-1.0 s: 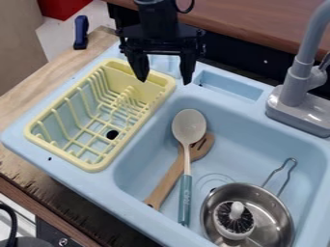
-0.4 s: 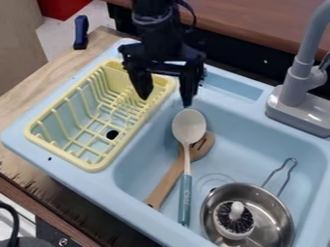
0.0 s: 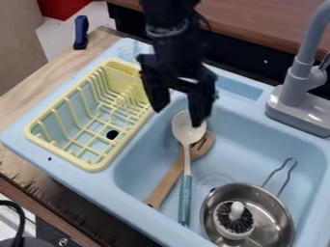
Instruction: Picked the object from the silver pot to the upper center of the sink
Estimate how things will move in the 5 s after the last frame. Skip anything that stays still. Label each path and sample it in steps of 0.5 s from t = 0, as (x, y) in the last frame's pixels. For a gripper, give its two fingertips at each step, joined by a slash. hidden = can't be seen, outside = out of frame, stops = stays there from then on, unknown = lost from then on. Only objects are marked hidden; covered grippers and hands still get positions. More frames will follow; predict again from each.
round white brush with black bristles: (234, 220) (234, 220) (234, 220) (234, 220) (234, 220) (235, 220) (235, 213) (230, 170) (221, 108) (215, 81) (219, 77)
black robot gripper: (158, 112)/(196, 127) (181, 138)/(214, 163) (199, 173)/(231, 209) (209, 193)/(238, 231) (220, 211)/(238, 233) (229, 221)/(239, 232) (229, 215)/(239, 224) (224, 174)/(235, 179) (214, 112)/(226, 115) (207, 85)/(220, 85) (210, 80)/(225, 80)

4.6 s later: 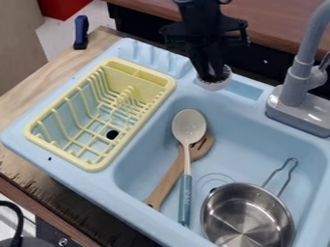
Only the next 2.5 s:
round white brush with black bristles: (214, 76) (220, 77) (226, 78) stops
black robot gripper: (206, 79)/(219, 79) (212, 81)/(226, 80) (218, 82)/(234, 81) (208, 78)/(241, 77) (202, 74)/(245, 72) (167, 75)/(211, 76)

